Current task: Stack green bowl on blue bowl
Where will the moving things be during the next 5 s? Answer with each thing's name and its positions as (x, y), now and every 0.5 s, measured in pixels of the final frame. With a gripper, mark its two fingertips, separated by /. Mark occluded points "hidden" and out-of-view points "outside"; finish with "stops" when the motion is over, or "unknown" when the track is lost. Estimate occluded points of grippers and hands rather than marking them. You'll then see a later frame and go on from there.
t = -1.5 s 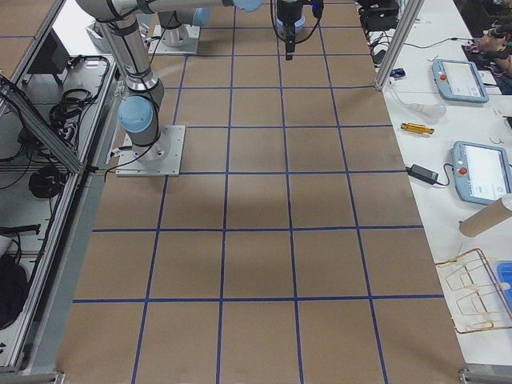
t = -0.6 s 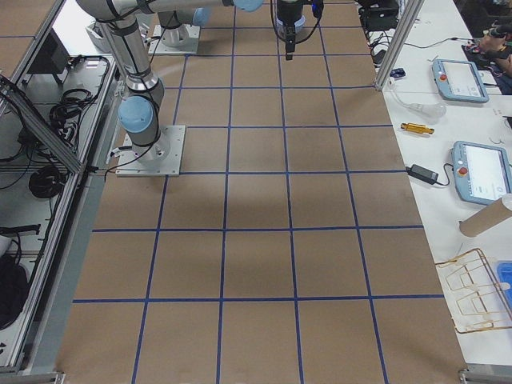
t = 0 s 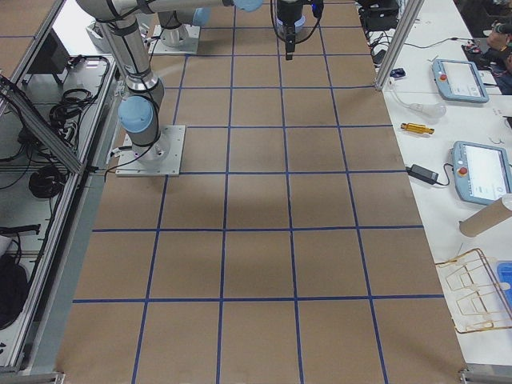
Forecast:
left gripper: outside outside outside outside outside (281, 7)/(283, 7) (280, 13)/(284, 13) (278, 20)/(284, 20) outside outside outside

